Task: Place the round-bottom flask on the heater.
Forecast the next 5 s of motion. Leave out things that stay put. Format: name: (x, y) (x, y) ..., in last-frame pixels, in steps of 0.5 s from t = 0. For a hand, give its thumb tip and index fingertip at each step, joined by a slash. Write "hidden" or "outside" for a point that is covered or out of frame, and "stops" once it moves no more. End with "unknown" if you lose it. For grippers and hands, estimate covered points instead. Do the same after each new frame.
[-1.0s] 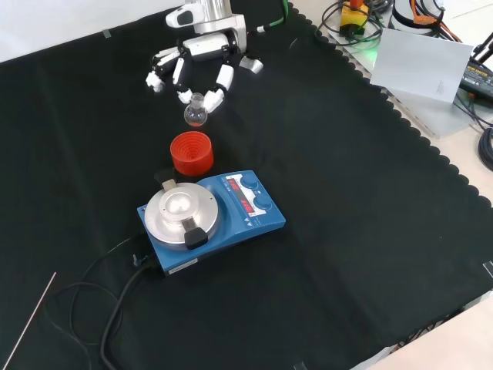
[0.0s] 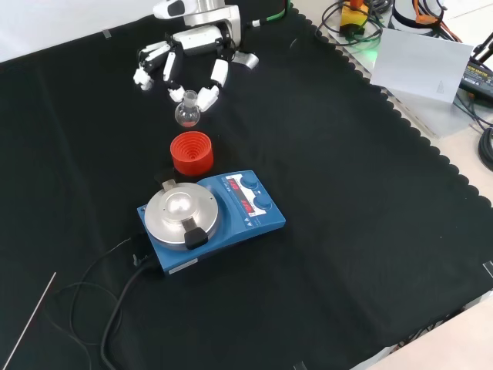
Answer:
glass round-bottom flask: (188, 111) (183, 129) (178, 153) (177, 171) (177, 182) (177, 189) (176, 195) stops
white robot hand: (200, 106)/(180, 99) (195, 126)/(174, 119) (191, 149)/(169, 144) (190, 165)/(167, 162) (190, 177)/(167, 174) (187, 183)/(165, 181) (184, 189)/(162, 187) (185, 192)/(164, 191) (185, 193)/(163, 193) (180, 190)/(154, 194) (183, 183)/(147, 187)

